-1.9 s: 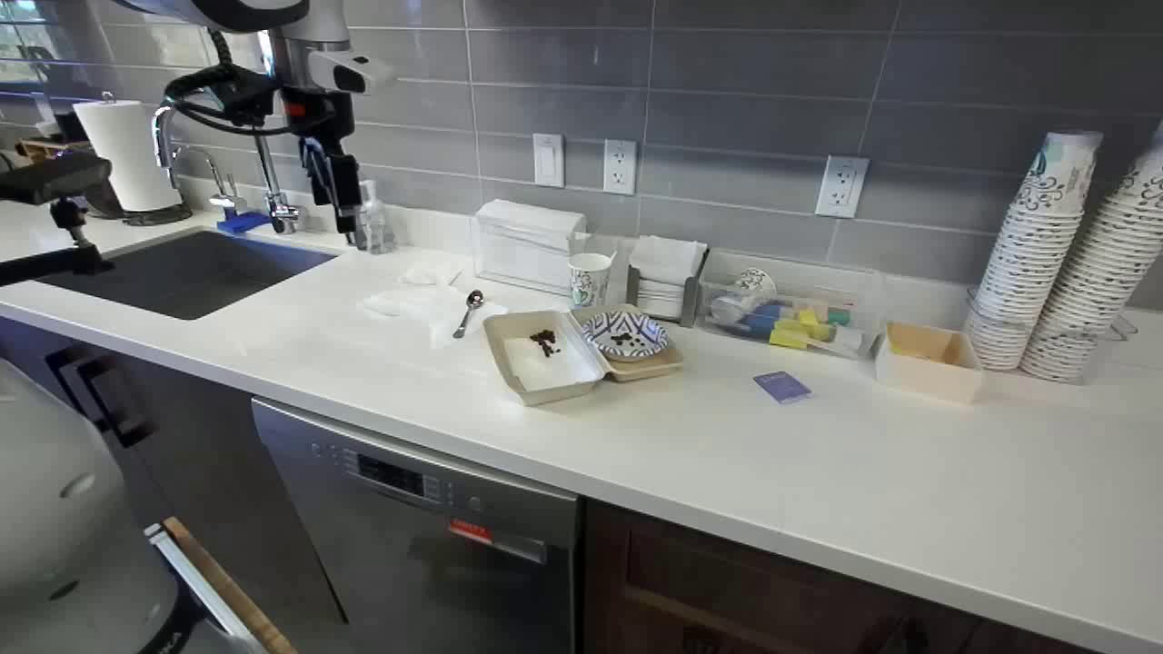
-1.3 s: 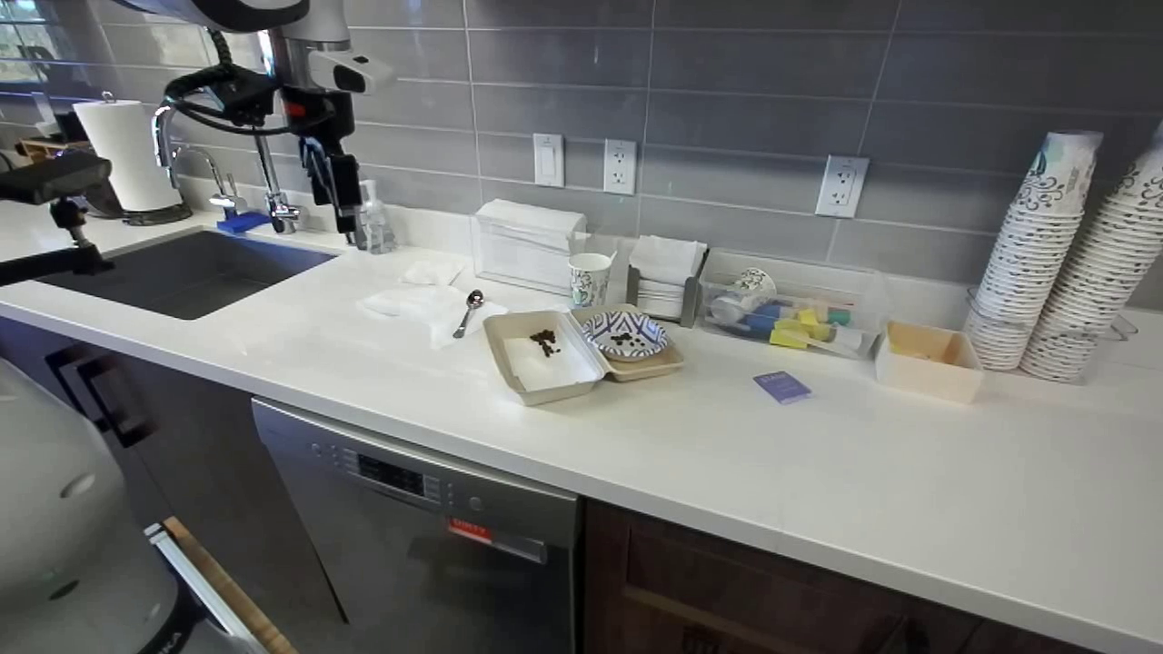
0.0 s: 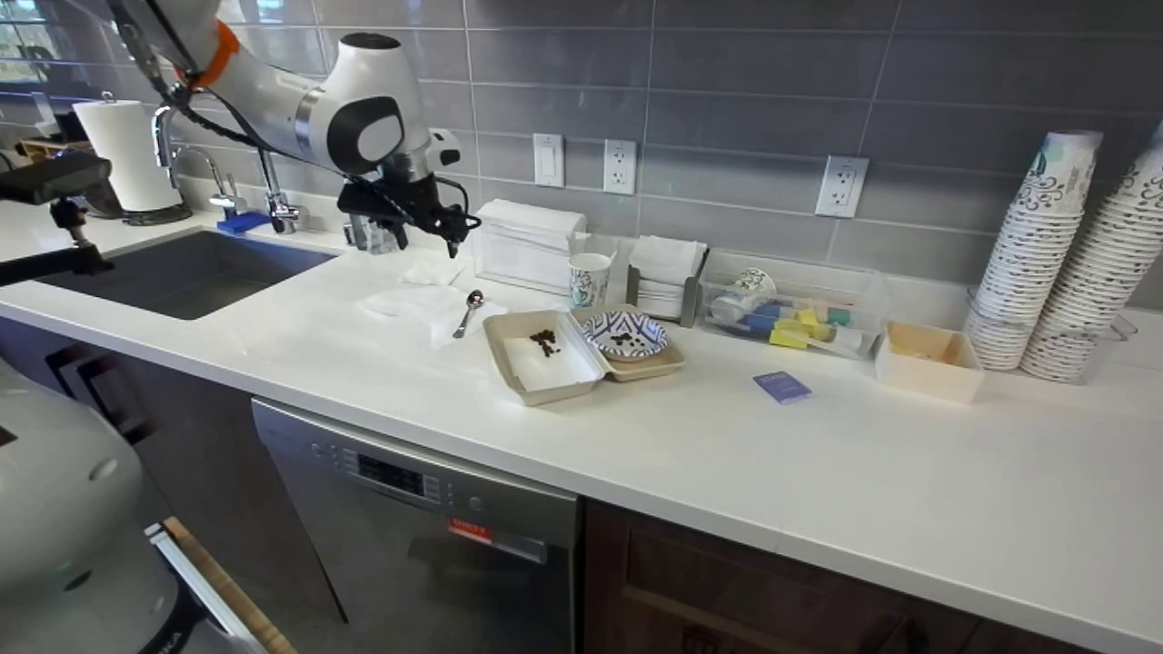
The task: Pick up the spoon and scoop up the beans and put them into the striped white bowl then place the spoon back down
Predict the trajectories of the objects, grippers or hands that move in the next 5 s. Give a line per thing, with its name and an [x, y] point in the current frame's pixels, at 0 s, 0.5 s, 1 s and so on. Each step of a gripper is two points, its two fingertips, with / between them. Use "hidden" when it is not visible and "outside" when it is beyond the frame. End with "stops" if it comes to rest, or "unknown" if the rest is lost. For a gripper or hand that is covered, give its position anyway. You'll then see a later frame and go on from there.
gripper: [452, 254]/[406, 247] [459, 269]/[414, 266] [476, 281]/[433, 279] [477, 288]/[433, 285] [481, 299]/[440, 295] [482, 304]/[444, 300] [485, 307]/[450, 304] stops

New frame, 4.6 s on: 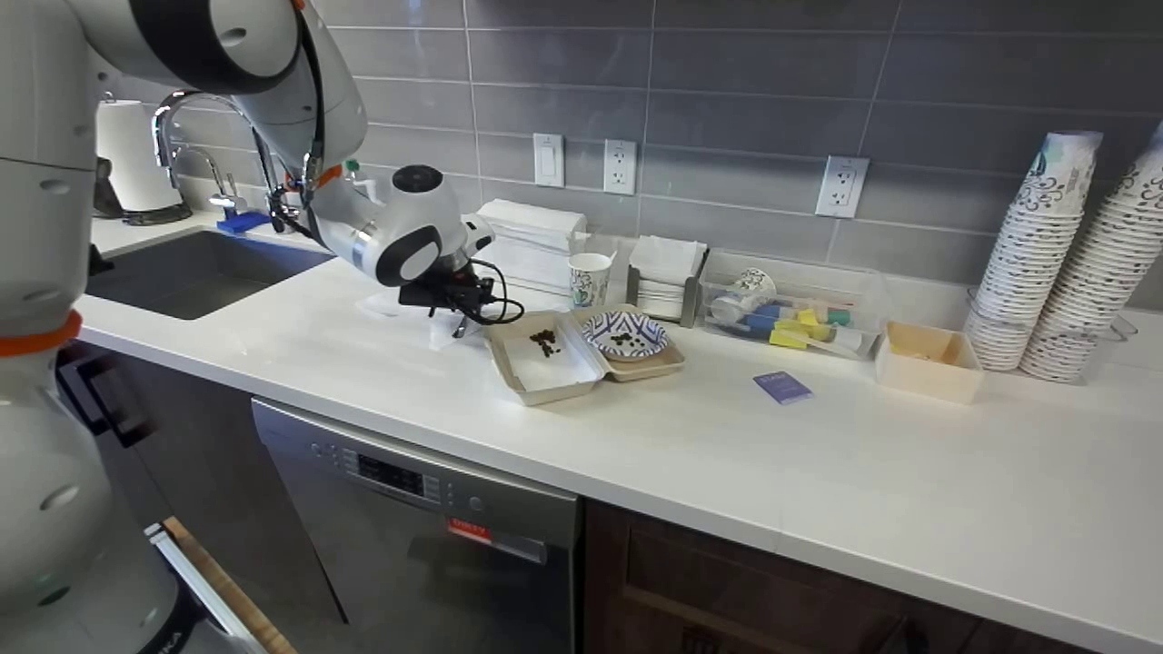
metal spoon: [469, 312] [467, 312] [465, 312] [463, 311] [465, 294] [475, 293] [492, 303] [508, 313] [525, 325] [532, 339] [538, 352]
gripper: [478, 309]/[455, 308] [478, 311]/[457, 310] [474, 311]/[458, 311] [468, 310]/[463, 310] [467, 288]/[463, 288] [479, 290]/[475, 291] [497, 302]/[493, 303] [511, 312]/[507, 312] [528, 324]/[524, 325] [531, 344]/[527, 344] [542, 355]/[538, 356]

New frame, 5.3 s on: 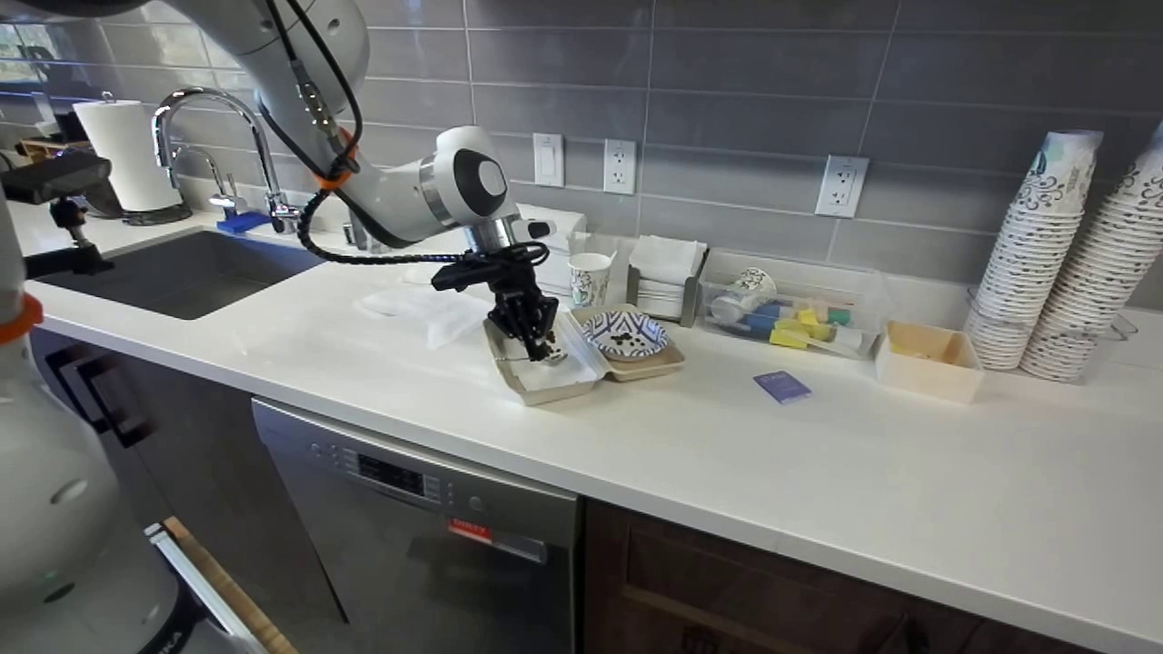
metal spoon: [540, 356] [535, 354] [532, 351] [532, 347] [532, 345] [530, 341] [527, 336] [526, 331] stops
gripper: [542, 358]/[539, 358] [537, 354]/[534, 355] [537, 352]/[533, 352] [537, 345]/[533, 346] [536, 344]/[532, 345] [531, 341]/[528, 341] [528, 336]/[525, 336] [528, 331]/[525, 331] stops

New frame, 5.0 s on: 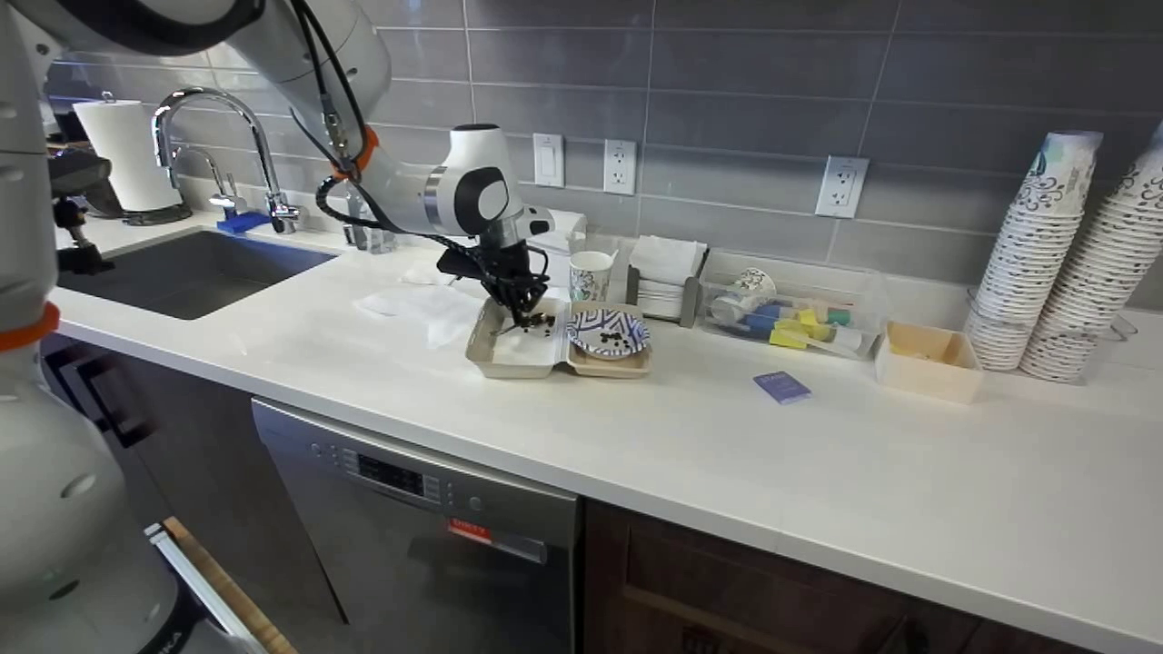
metal spoon: [521, 323] [506, 323] [489, 320] [487, 320] [490, 317] [496, 319] stops
gripper: [525, 325]/[522, 324] [515, 324]/[512, 324] [492, 322]/[488, 321] [489, 323]/[486, 322] [493, 317]/[490, 316] [498, 322]/[494, 321] [504, 324]/[500, 323] [508, 322]/[505, 320] [515, 320]/[511, 318] [516, 320]/[513, 318] [506, 321]/[503, 319]

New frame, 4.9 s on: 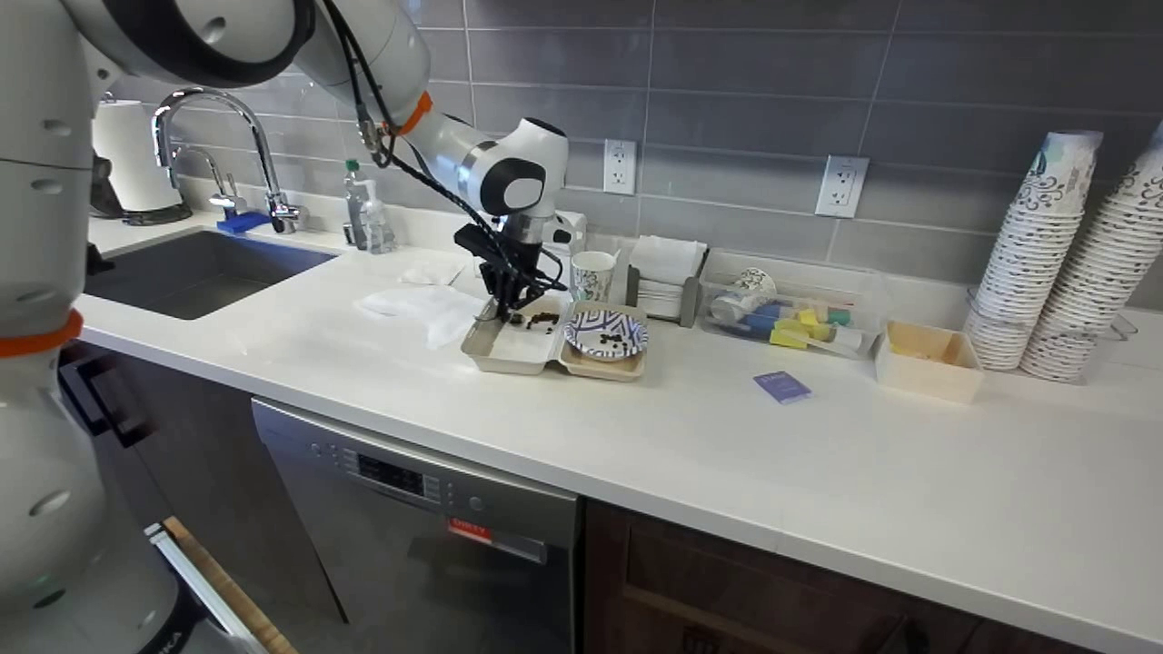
metal spoon: [503, 318] [510, 320] [519, 320] [527, 320] [533, 320] [541, 319] [549, 319] [557, 318] [558, 319] [558, 312] [558, 305]
dark beans: [541, 320] [541, 320] [544, 320] [549, 320] [554, 320] [561, 319] [568, 317] [576, 316] [579, 315] [578, 307] [576, 302]
gripper: [506, 321]/[502, 319] [512, 322]/[509, 320] [520, 321]/[517, 319] [529, 320]/[526, 318] [536, 320]/[533, 318] [544, 319]/[541, 317] [553, 318]/[551, 316] [562, 319]/[559, 317] [563, 321]/[560, 319] [562, 314]/[560, 313] [556, 307]/[553, 306]

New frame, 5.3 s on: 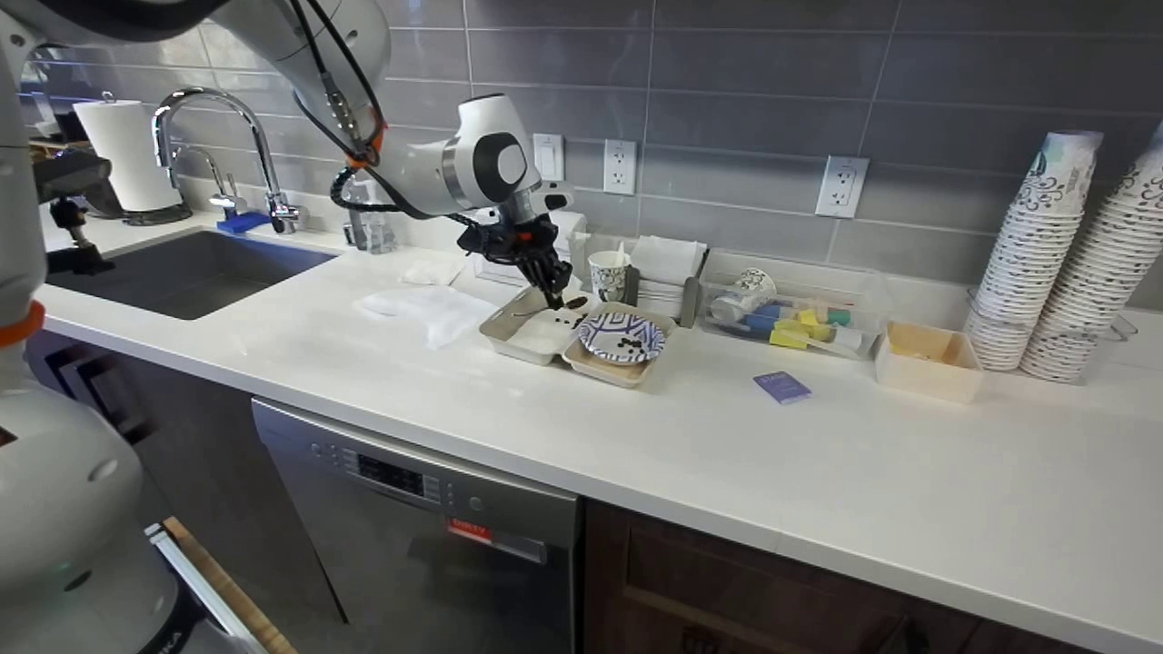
metal spoon: [558, 305] [590, 317] [607, 327] [612, 321] [609, 314] [603, 314] [588, 311] [553, 298] [500, 287] [457, 284] [452, 301]
dark beans: [576, 302] [608, 314] [627, 323] [630, 326] [629, 343] stops
gripper: [559, 307]/[556, 306] [592, 314]/[589, 313] [610, 329]/[607, 329] [616, 321]/[614, 322] [613, 315]/[611, 317] [608, 317]/[606, 319] [593, 310]/[591, 311] [559, 299]/[555, 299] [504, 290]/[500, 289] [454, 282]/[450, 282] [456, 299]/[452, 299]

